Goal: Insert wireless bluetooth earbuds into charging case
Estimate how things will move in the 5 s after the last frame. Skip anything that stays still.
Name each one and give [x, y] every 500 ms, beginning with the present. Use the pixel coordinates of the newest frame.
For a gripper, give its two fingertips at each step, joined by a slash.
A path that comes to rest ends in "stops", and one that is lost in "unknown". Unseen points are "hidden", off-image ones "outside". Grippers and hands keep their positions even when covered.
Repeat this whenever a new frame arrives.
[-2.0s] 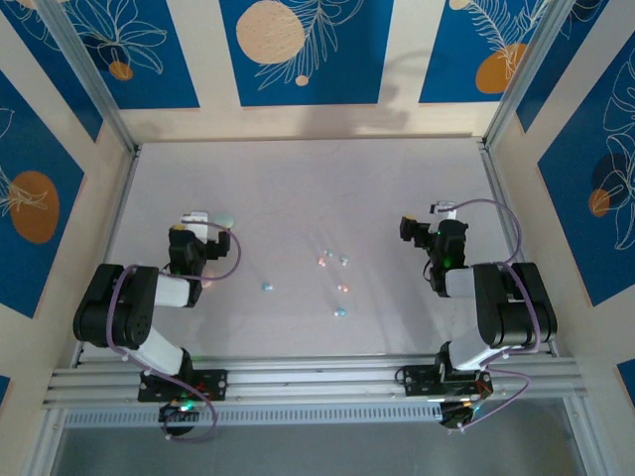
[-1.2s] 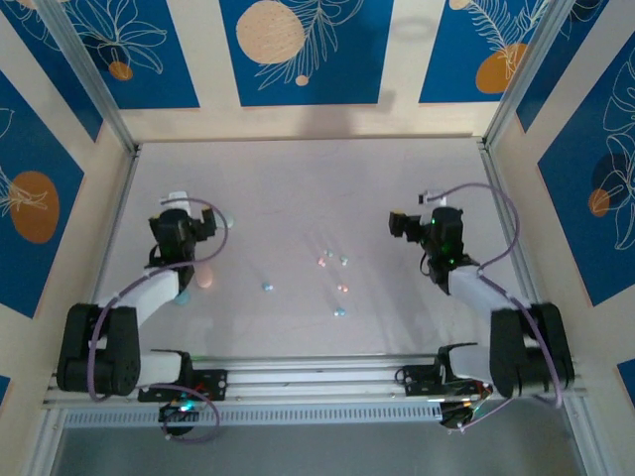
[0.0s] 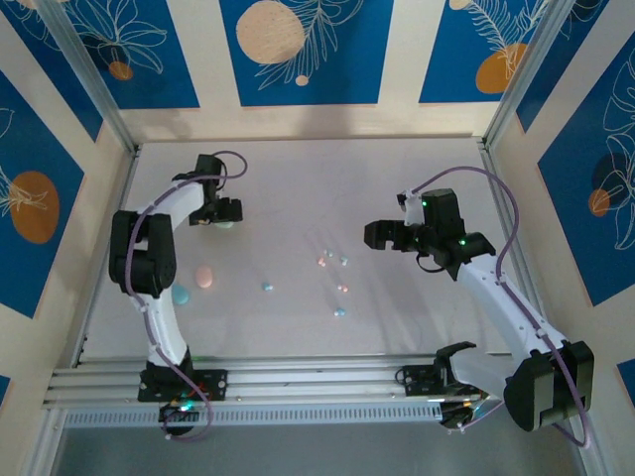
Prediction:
mint green charging case: [224, 221] [224, 221] [241, 226] [286, 258] [289, 259] [289, 259] [289, 259] [289, 259] [289, 259] [291, 248] [295, 233]
robot's left gripper: [206, 219]/[236, 217] [215, 220]/[239, 221] [232, 223]/[251, 226] [278, 253]/[297, 259] [278, 254]/[307, 260] [235, 242]/[269, 240] [217, 243]/[253, 240] [220, 242]/[255, 240] [217, 243]/[252, 239] [241, 239]/[266, 231] [276, 233]/[289, 224]
robot's right gripper: [375, 227]/[407, 229] [380, 232]/[413, 235] [380, 233]/[413, 236] [369, 239]/[399, 240] [346, 253]/[371, 245] [314, 262]/[330, 243] [296, 265]/[309, 243] [293, 264]/[304, 246] [292, 257]/[297, 247] [292, 240]/[298, 229] [297, 234]/[303, 222]

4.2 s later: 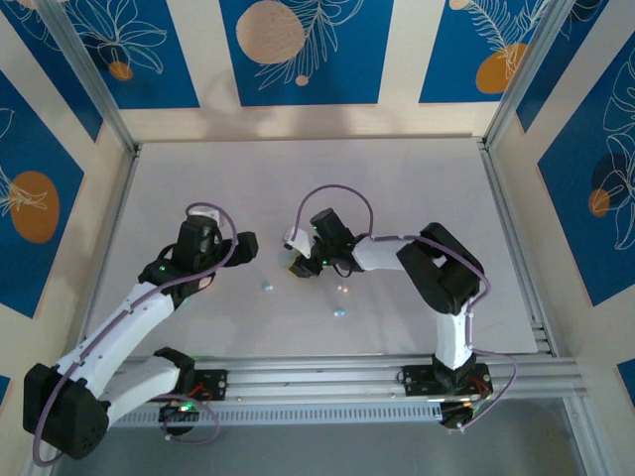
mint green charging case: [289, 259] [293, 240] [295, 232] [295, 233] [294, 232] [292, 229] [290, 226] [289, 225] [289, 224] [291, 228] [292, 231]
robot's left gripper: [215, 244]/[249, 238] [262, 230]/[279, 221] [286, 234]/[295, 228] [289, 229]/[294, 226] [287, 227]/[291, 224] [284, 224]/[288, 220] [283, 221]/[286, 217] [283, 220]/[286, 217] [281, 221]/[287, 214] [275, 216]/[290, 234] [287, 226]/[295, 247]
robot's right gripper: [295, 260]/[300, 250] [295, 235]/[301, 223] [296, 232]/[303, 220] [295, 233]/[302, 221] [293, 233]/[301, 219] [297, 236]/[309, 212] [302, 229]/[312, 207] [294, 225]/[301, 208] [294, 223]/[299, 211] [299, 226]/[302, 215] [300, 230]/[301, 219]

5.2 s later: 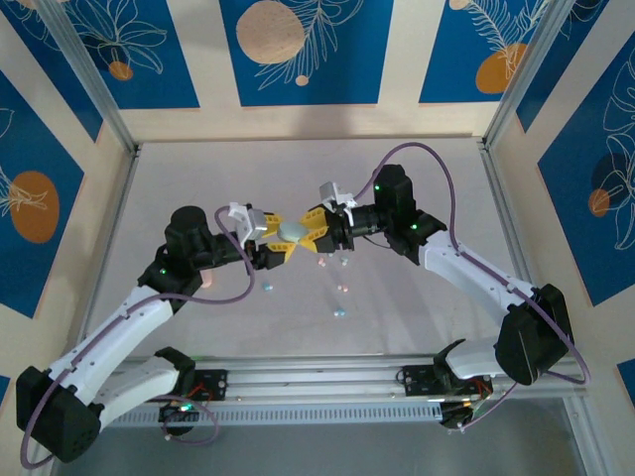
robot's left gripper: [289, 226]/[295, 244] [291, 225]/[296, 241] [292, 225]/[297, 241] [292, 227]/[296, 240] [293, 226]/[296, 239] [290, 223]/[294, 233] [289, 220]/[293, 231] [290, 224]/[294, 236] stops
robot's right gripper: [300, 229]/[301, 218] [301, 228]/[301, 217] [300, 227]/[301, 216] [302, 227]/[304, 212] [306, 204]/[314, 191] [306, 211]/[316, 199] [301, 227]/[307, 206] [302, 228]/[306, 207] [299, 228]/[301, 212] [299, 225]/[301, 213] [299, 223]/[301, 211]

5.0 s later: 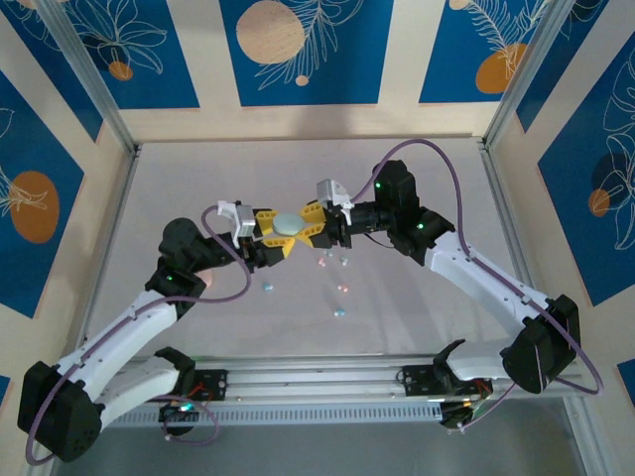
mint green charging case: [288, 225] [288, 224] [289, 224] [289, 223] [286, 221] [283, 219] [279, 217] stops
robot's left gripper: [288, 220]/[294, 238] [288, 219]/[294, 237] [289, 221]/[293, 234] [290, 223]/[293, 235] [290, 224]/[294, 236] [285, 221]/[290, 230] [278, 221]/[284, 230] stops
robot's right gripper: [299, 223]/[301, 211] [299, 222]/[301, 211] [298, 225]/[301, 209] [301, 221]/[306, 202] [297, 205]/[306, 188] [326, 181]/[340, 172] [349, 229]/[361, 231] [339, 237]/[348, 238] [343, 242]/[353, 243] [344, 251]/[354, 251] [345, 257]/[354, 257]

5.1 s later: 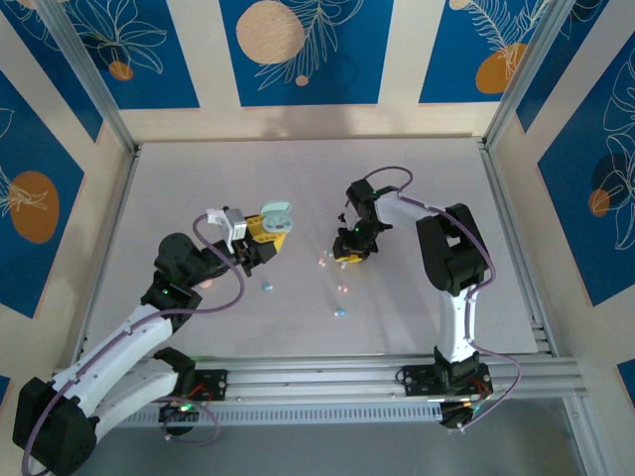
mint green earbud: [343, 264] [342, 265] [341, 265] [350, 264] [359, 263] [359, 266] [358, 268] [356, 268] [355, 269] [355, 268] [353, 264]
robot's right gripper: [345, 258]/[354, 258] [344, 259]/[352, 260] [342, 259]/[351, 260] [342, 257]/[348, 257] [366, 253]/[372, 254] [357, 261]/[367, 261] [356, 260]/[367, 259] [357, 255]/[368, 254] [356, 259]/[364, 258] stops

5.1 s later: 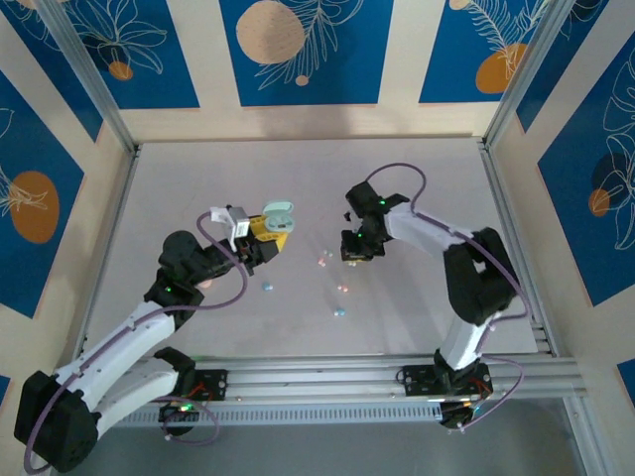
mint green earbud: [352, 263] [335, 220] [330, 201] [325, 200] [317, 209] [308, 218] [302, 222] [299, 222] stops
robot's left gripper: [279, 222]/[284, 231] [279, 222]/[284, 231] [281, 222]/[286, 231] [282, 223]/[287, 233] [282, 223]/[287, 233] [286, 221]/[291, 231] [288, 222]/[293, 232] stops
robot's right gripper: [355, 255]/[360, 255] [337, 206]/[339, 208] [331, 181]/[331, 185] [326, 179]/[325, 184] [321, 187]/[320, 192] [311, 198]/[311, 200] [302, 201]/[303, 203] [299, 202]/[301, 204] [296, 203]/[299, 204] [300, 205]/[303, 205] [302, 204]/[306, 204]

